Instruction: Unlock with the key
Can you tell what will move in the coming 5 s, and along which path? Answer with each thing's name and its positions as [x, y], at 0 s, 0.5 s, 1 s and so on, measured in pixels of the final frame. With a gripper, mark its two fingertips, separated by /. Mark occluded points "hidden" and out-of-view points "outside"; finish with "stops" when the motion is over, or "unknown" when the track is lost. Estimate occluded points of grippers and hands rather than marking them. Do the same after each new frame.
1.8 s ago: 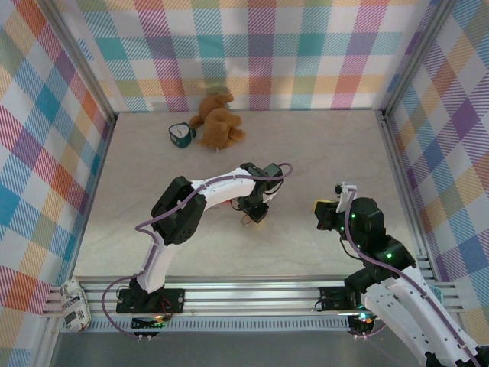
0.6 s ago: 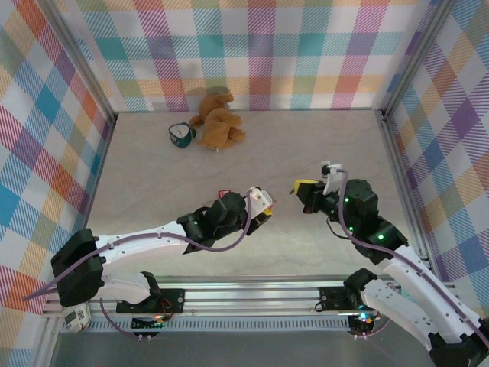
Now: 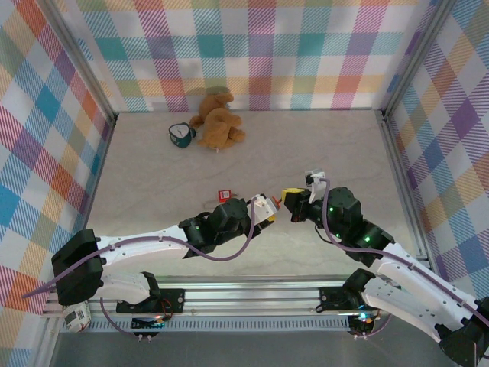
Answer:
red padlock with metal shackle: [270, 209] [270, 208] [270, 209] [269, 209] [269, 209] [268, 209] [264, 209] [258, 211] stops
small metal key: [281, 200] [279, 198] [277, 200] [276, 200] [276, 200] [275, 201] [272, 201] [266, 201] stops
robot's left gripper: [267, 204]/[272, 214] [265, 204]/[271, 213] [264, 205]/[270, 214] [262, 205]/[269, 213] [261, 204]/[268, 212] [262, 204]/[268, 213] [257, 203]/[264, 211] [252, 204]/[259, 212] [247, 205]/[254, 213] [251, 204]/[258, 212] [251, 203]/[258, 211]
robot's right gripper: [283, 192]/[284, 192] [281, 191]/[282, 191] [279, 193]/[280, 193] [278, 193]/[278, 193] [278, 193]/[278, 193] [278, 195]/[279, 195] [271, 193]/[271, 193] [265, 193]/[265, 193] [257, 194]/[257, 194] stops

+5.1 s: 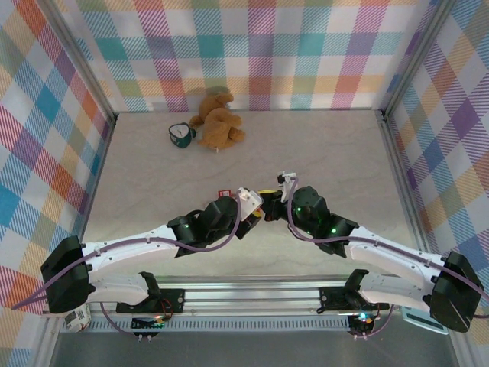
red padlock with metal shackle: [255, 210] [261, 210] [260, 202] [257, 194] [261, 208] [265, 214] [268, 219] [269, 221] [273, 216] [278, 207] [281, 207]
small metal key: [263, 200] [267, 198] [268, 193] [271, 193] [274, 211] [278, 217] [280, 222] [282, 224] [285, 219] [291, 210] hidden
robot's left gripper: [252, 203]/[259, 211] [260, 204]/[267, 212] [256, 203]/[263, 212] [255, 192]/[258, 201] [260, 207]/[260, 212] [264, 211]/[264, 216] [265, 213]/[264, 218] [267, 216]/[266, 221] [267, 211]/[266, 216] [277, 203]/[277, 208] [280, 203]/[280, 208]
robot's right gripper: [257, 196]/[257, 196] [267, 205]/[274, 202] [287, 203]/[299, 199] [295, 205]/[309, 202] [285, 207]/[292, 206] [283, 216]/[291, 215] [281, 217]/[290, 216] [282, 217]/[291, 216] [288, 208]/[301, 213] [288, 206]/[293, 216] [287, 207]/[290, 216]

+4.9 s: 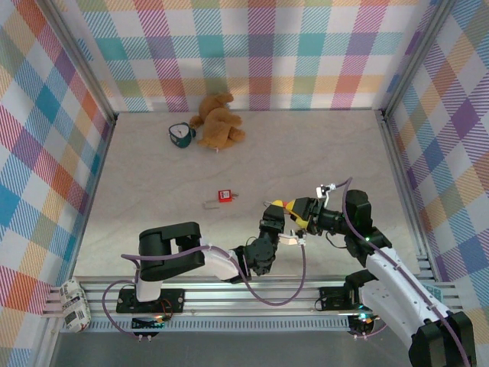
robot's left gripper: [280, 203]/[280, 207] [283, 206]/[283, 211] [284, 206]/[284, 211] [277, 209]/[278, 219] [248, 188]/[252, 197] [257, 203]/[258, 218] [267, 209]/[267, 220] [268, 214]/[268, 214] [262, 211]/[262, 212] [263, 200]/[264, 220] [283, 210]/[282, 227]

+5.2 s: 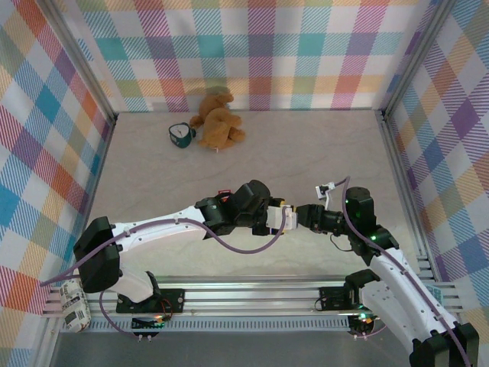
red padlock with metal shackle: hidden hidden hidden [290, 211] [291, 209] [293, 208] [291, 202] [288, 202] [276, 219] [277, 221] [274, 217]
small metal key: hidden hidden [293, 213] [298, 211] [303, 208] hidden hidden hidden hidden hidden hidden
robot's left gripper: [286, 209]/[285, 225] [287, 214]/[287, 219] [280, 212]/[281, 217] [287, 207]/[287, 211] [293, 208]/[292, 211] [296, 209]/[296, 212] [281, 206]/[284, 220] [237, 177]/[254, 193] [242, 186]/[257, 203] [243, 190]/[257, 208] [244, 192]/[257, 209]
robot's right gripper: [289, 214]/[293, 216] [289, 214]/[293, 216] [297, 206]/[308, 213] [297, 204]/[302, 218] [299, 203]/[300, 215] [299, 206]/[300, 210] [298, 196]/[300, 199] [295, 196]/[298, 198] [283, 214]/[285, 217] [284, 214]/[287, 217] [280, 210]/[283, 213]

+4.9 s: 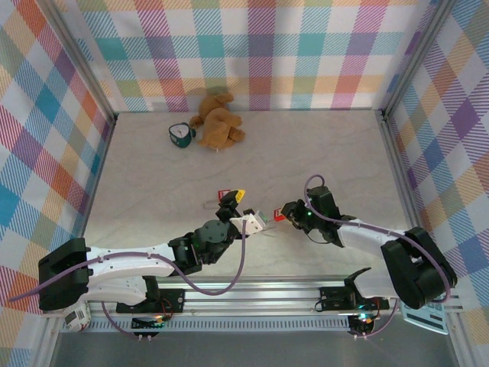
red padlock with metal shackle: [275, 218] [264, 213] stops
robot's left gripper: [244, 192]/[257, 209] [237, 192]/[252, 209] [216, 193]/[236, 207] [201, 190]/[231, 207] [200, 199]/[228, 214] [165, 188]/[194, 193] [167, 181]/[194, 185] [158, 187]/[185, 187] [154, 181]/[180, 179] [149, 183]/[175, 179] [157, 182]/[183, 181]
robot's right gripper: [281, 211]/[284, 214] [270, 206]/[272, 209] [264, 203]/[268, 208] [279, 203]/[294, 211] [302, 185]/[324, 188] [311, 190]/[340, 187] [313, 186]/[339, 178] [313, 184]/[339, 177] [321, 178]/[345, 176] [323, 174]/[348, 174] [323, 175]/[348, 174]

